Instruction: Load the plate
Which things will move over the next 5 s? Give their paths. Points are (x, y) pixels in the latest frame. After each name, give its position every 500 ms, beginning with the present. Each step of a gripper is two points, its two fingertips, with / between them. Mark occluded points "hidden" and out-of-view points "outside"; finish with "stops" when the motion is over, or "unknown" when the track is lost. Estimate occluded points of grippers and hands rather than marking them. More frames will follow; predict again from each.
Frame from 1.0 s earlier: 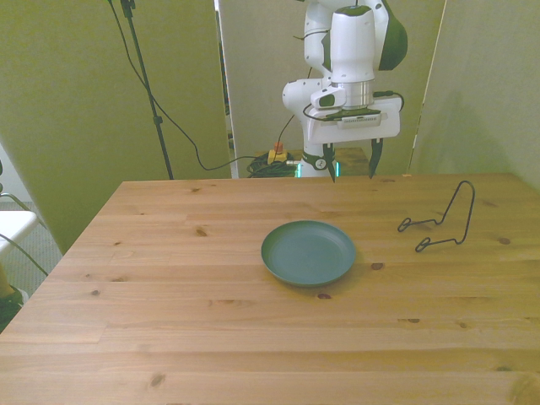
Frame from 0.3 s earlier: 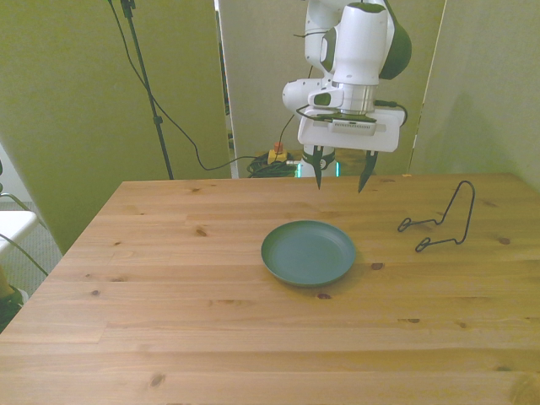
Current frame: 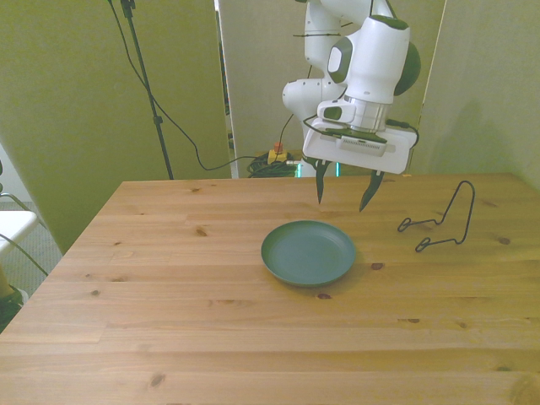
green plate: (308, 254) (308, 254) (308, 254) (308, 254) (308, 254) (308, 254) (305, 254) (300, 254) (312, 244) (348, 200) (377, 188)
robot gripper: (320, 204)/(360, 212) (325, 220)/(364, 230) (346, 240)/(380, 245) (332, 238)/(364, 243) (318, 237)/(349, 243) (325, 240)/(347, 243) (330, 245)/(340, 244) (332, 247)/(337, 246) (348, 230)/(353, 230) (379, 178)/(382, 176) (399, 161)/(402, 159)

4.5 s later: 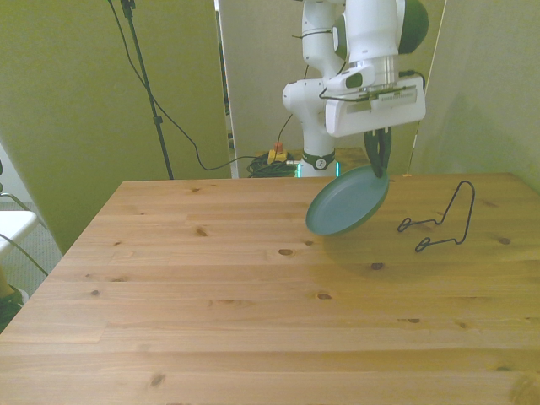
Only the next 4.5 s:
green plate: (348, 200) (377, 188) (406, 176) (435, 165) (447, 171) (461, 178) (465, 188) (460, 193) (461, 196) (459, 199)
robot gripper: (379, 178)/(382, 176) (399, 161)/(402, 159) (419, 144)/(423, 142) (440, 127)/(443, 125) (449, 134)/(452, 130) (458, 141)/(461, 138) (461, 151)/(463, 148) (456, 156)/(458, 153) (456, 158)/(459, 154) (457, 161)/(460, 151)

